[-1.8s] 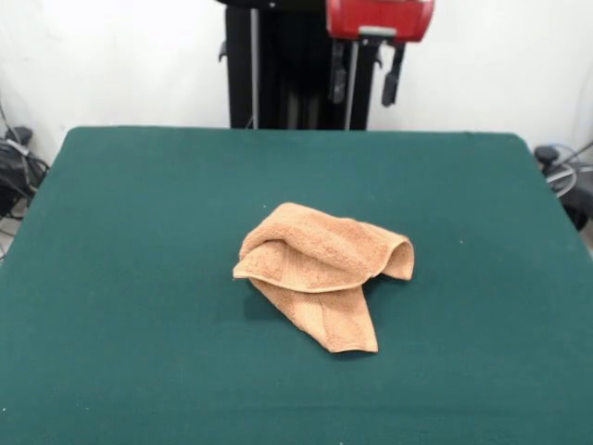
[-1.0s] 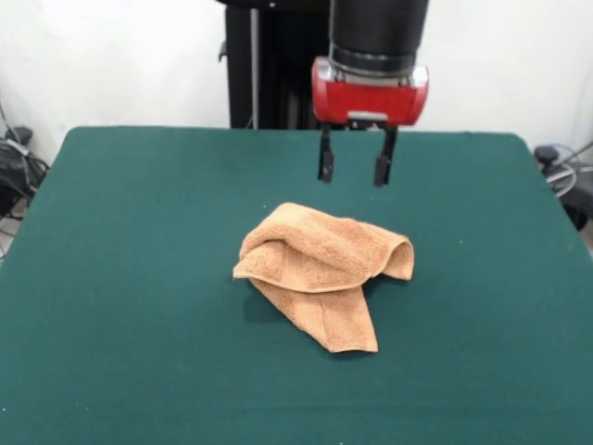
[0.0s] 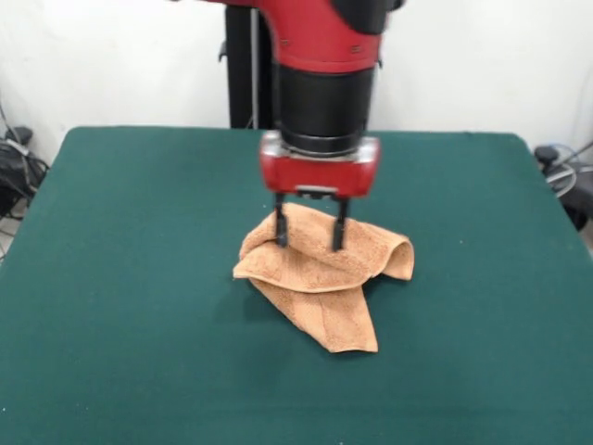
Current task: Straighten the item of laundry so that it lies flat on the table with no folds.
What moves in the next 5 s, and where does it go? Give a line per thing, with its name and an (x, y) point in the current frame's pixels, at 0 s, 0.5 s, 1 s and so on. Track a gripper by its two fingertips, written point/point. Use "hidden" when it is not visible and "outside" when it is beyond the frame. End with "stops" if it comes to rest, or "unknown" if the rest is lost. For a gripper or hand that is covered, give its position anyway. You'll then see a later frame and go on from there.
orange towel: (322, 269) (322, 269) (322, 269) (322, 269) (322, 271) (322, 272) (323, 269) (309, 241) (264, 184) (236, 173) (228, 202)
gripper: (328, 249)/(287, 247) (237, 262)/(195, 256) (247, 282)/(208, 277) (268, 268)/(232, 265) (271, 274)/(237, 272) (268, 284)/(261, 283) (267, 279)/(265, 279) (258, 224)/(256, 224) (216, 149)/(214, 148) (190, 125)/(188, 125) (240, 170)/(199, 166)

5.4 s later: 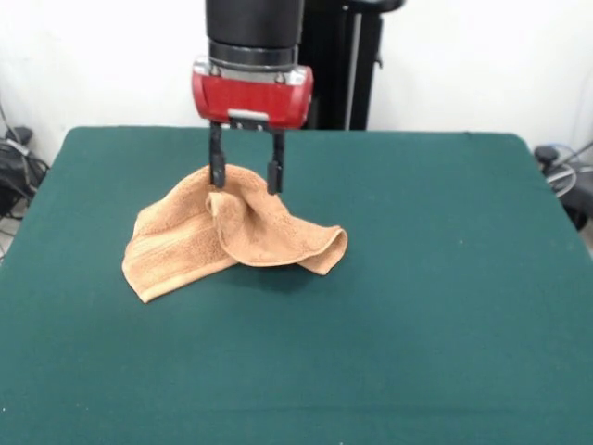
gripper: (265, 186)/(224, 182) (281, 229)/(240, 225) (283, 273)/(243, 269) (304, 276)/(266, 273) (246, 271)/(208, 266) (257, 278)/(220, 273) (231, 274)/(196, 269) (209, 269)/(174, 263) (212, 299)/(178, 295) (204, 294)/(169, 291) (175, 277)/(138, 272)

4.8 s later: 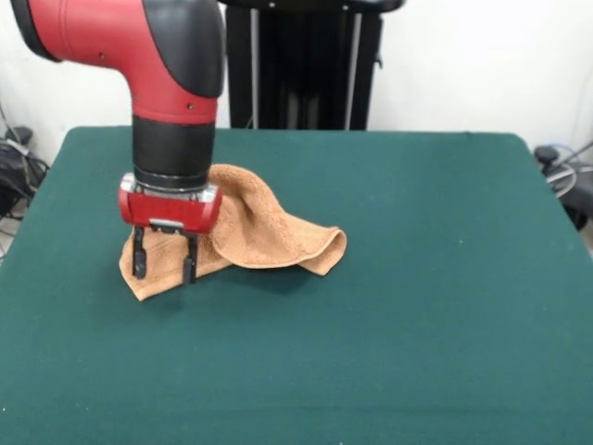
orange towel: (223, 233) (223, 233) (223, 233) (223, 233) (227, 233) (225, 234) (215, 238) (197, 241) (189, 241) (196, 233) (210, 198)
gripper: (184, 280)/(147, 276) (159, 279)/(123, 275) (159, 283)/(125, 280) (159, 285)/(124, 281) (153, 286)/(153, 286) (152, 286)/(151, 286) (133, 288)/(132, 288) (62, 288)/(61, 288) (47, 280)/(46, 280) (72, 226)/(71, 226) (156, 89)/(156, 89)

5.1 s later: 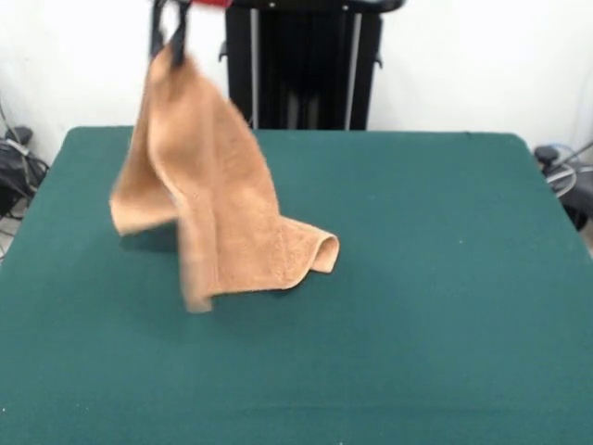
orange towel: (212, 191) (269, 96) (301, 61) (400, 57) (460, 66) (440, 119) (290, 229) (277, 249) (291, 245) (301, 236) (311, 239)
gripper: (179, 55)/(178, 55) outside outside outside outside outside (215, 125)/(214, 124) (217, 182)/(216, 182) (290, 171)/(290, 171) (316, 128)/(315, 128) (353, 139)/(352, 139)

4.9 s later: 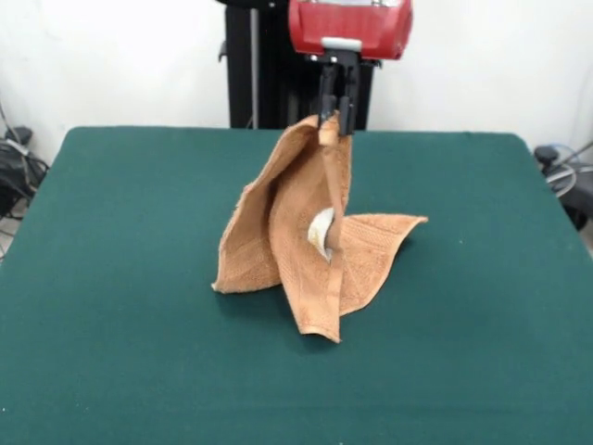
orange towel: (309, 238) (325, 241) stops
gripper: (341, 133)/(340, 133) (413, 174)/(413, 174) (447, 193)/(401, 191) (413, 179)/(365, 178) (372, 164)/(322, 162) (393, 184)/(341, 183) (380, 227)/(333, 226) (294, 226)/(250, 224) (288, 237)/(244, 234) (291, 264)/(251, 261) (268, 257)/(233, 251)

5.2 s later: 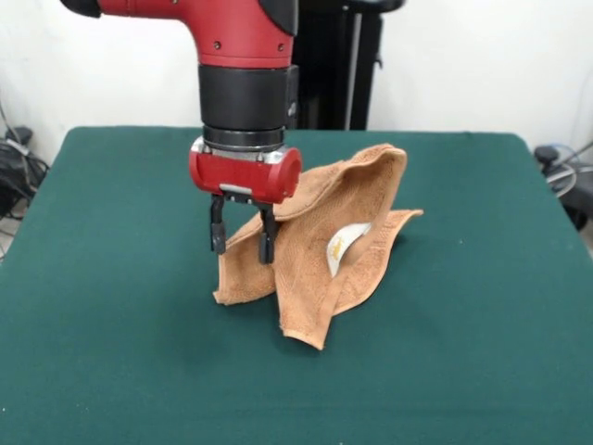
orange towel: (321, 243) (321, 243) (322, 244) (320, 244) (317, 248) (317, 247) (304, 234) (278, 217) (271, 205) (262, 176) (195, 122)
gripper: (264, 260)/(228, 253) (254, 281)/(219, 274) (251, 289)/(217, 283) (258, 293)/(226, 287) (245, 301)/(245, 301) (247, 298)/(247, 298) (220, 257)/(220, 257) (186, 205)/(186, 205) (191, 191)/(191, 191) (209, 109)/(209, 108) outside

